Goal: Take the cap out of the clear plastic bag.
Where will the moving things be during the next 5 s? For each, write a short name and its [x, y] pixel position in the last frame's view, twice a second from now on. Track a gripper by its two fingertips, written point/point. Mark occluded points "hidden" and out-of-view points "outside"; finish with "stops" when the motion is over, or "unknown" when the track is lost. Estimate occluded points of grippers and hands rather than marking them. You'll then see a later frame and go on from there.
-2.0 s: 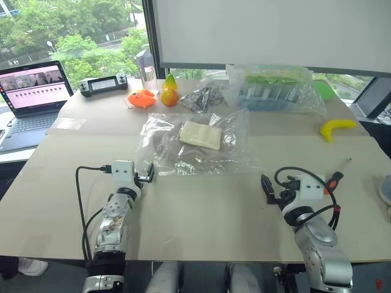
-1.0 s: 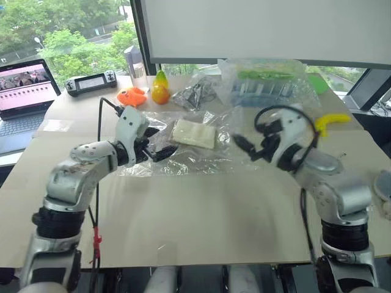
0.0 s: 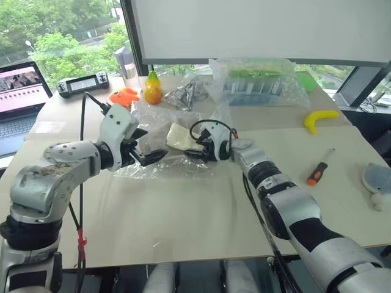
cream folded cloth packet: [186, 138] [206, 133] [292, 120] [326, 145] [328, 153] [329, 157] [322, 155] [303, 150] [298, 151] [294, 150] [309, 146]
clear plastic bag: [177, 140] [179, 140] [185, 141] [182, 142] [183, 142] [183, 142] [179, 143] [168, 145] [158, 146] [147, 148] [188, 153]
beige cap: [178, 141] [179, 141] [188, 142] [185, 142] [187, 142] [187, 142] [182, 143] [169, 145] [159, 145] [147, 146] [197, 143]
left gripper: [167, 151]/[148, 132] [173, 157]/[154, 138] [189, 169]/[173, 149] [187, 169]/[171, 149] [169, 158]/[152, 136] [153, 140]/[135, 116] [158, 131]/[140, 109] [157, 130]/[138, 106] [156, 130]/[135, 107] [155, 131]/[133, 107] [161, 136]/[141, 115]
right gripper: [184, 153]/[196, 140] [210, 141]/[215, 136] [295, 129]/[298, 125] [305, 156]/[309, 150] [255, 161]/[266, 148] [207, 176]/[219, 164] [210, 174]/[211, 170] [208, 171]/[201, 155] [191, 161]/[187, 151] [175, 154]/[173, 150] [227, 140]/[229, 137]

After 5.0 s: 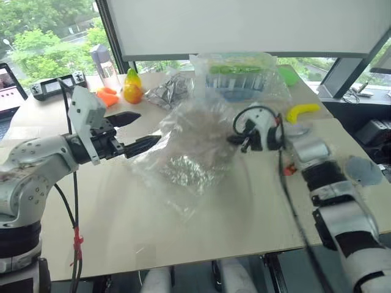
cream folded cloth packet: [309, 146] [307, 146] [306, 147] [306, 148] [304, 147] [303, 146] [299, 145] [294, 145] [294, 145] [297, 145] [299, 145]
clear plastic bag: [188, 153] [182, 145] [201, 139] [221, 133] [224, 131] [223, 131] [219, 130] [214, 125] [209, 127] [187, 140] [165, 153]
beige cap: [197, 143] [186, 140] [206, 135] [226, 130] [229, 129] [227, 128] [222, 128] [217, 123] [209, 121] [189, 136] [169, 151]
left gripper: [161, 136]/[141, 115] [173, 137]/[155, 115] [182, 134]/[165, 113] [191, 131]/[176, 110] [189, 133]/[174, 111] [185, 135]/[170, 113] [173, 139]/[158, 116] [152, 154]/[137, 131] [147, 157]/[131, 136] [147, 164]/[131, 142] [147, 170]/[131, 148]
right gripper: [227, 140]/[229, 137] [217, 140]/[219, 137] [247, 136]/[258, 132] [277, 132]/[296, 126] [268, 138]/[282, 135] [259, 153]/[260, 143] [246, 153]/[239, 137] [233, 140]/[229, 131] [228, 131]/[225, 126] [210, 139]/[209, 136] [192, 148]/[192, 145]

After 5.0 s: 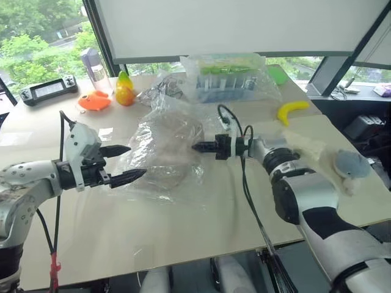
clear plastic bag: [165, 153] [175, 146] [176, 145] [178, 145] [178, 145] [173, 142] [177, 131] stops
beige cap: [169, 151] [177, 145] [179, 145] [181, 145] [181, 145] [176, 144] [178, 136] [177, 136] [178, 136] stops
left gripper: [147, 170]/[131, 148] [156, 168]/[141, 146] [155, 159]/[141, 139] [155, 153]/[141, 134] [159, 159]/[145, 139] [132, 178]/[115, 156] [161, 206]/[142, 184] [183, 174]/[165, 171] [186, 154]/[180, 155] [178, 151]/[174, 152] [174, 153]/[169, 152]
right gripper: [192, 148]/[192, 145] [201, 138]/[200, 133] [198, 152]/[202, 135] [186, 174]/[195, 147] [177, 187]/[186, 161] [183, 162]/[185, 157] [188, 140]/[191, 137] [188, 139]/[190, 136] [188, 140]/[190, 136] [189, 139]/[191, 136] [188, 143]/[190, 140]

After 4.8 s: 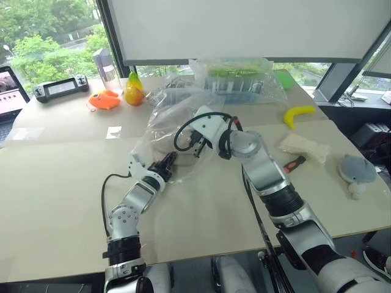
clear plastic bag: [178, 133] [179, 134] [179, 134] [164, 121] [165, 107] [167, 109] [164, 115] [161, 120] [160, 125] [161, 122] [195, 125]
beige cap: [180, 137] [176, 142] [172, 147] [142, 146] [143, 169] [156, 84] [126, 85] [97, 134] [90, 142] [97, 141] [99, 141]
left gripper: [177, 153]/[171, 153] [171, 153]/[166, 152] [166, 153]/[162, 152] [132, 165]/[127, 158] [128, 193]/[125, 188] outside [104, 142]/[99, 140] [105, 149]/[99, 147] [106, 161]/[98, 159] [146, 166]/[125, 146] [125, 135]/[115, 112]
right gripper: [189, 139]/[191, 136] [186, 149]/[189, 146] [184, 159]/[186, 156] [173, 154]/[176, 151] [175, 151]/[177, 148] [179, 150]/[181, 147] [181, 151]/[183, 148] [183, 152]/[185, 149] [186, 152]/[188, 149] [179, 163]/[182, 151] [212, 151]/[214, 130]

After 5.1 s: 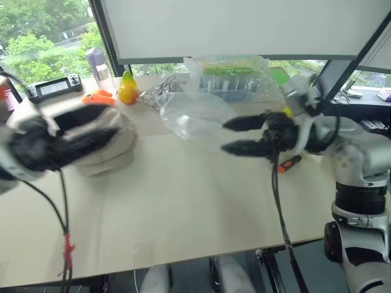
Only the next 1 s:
clear plastic bag: [203, 125] [213, 132] [222, 139]
left gripper: [119, 129]/[111, 106] [126, 149]/[108, 136] [133, 170]/[106, 167]
right gripper: [221, 147]/[222, 125] [227, 159]/[238, 144] [233, 171]/[254, 163]

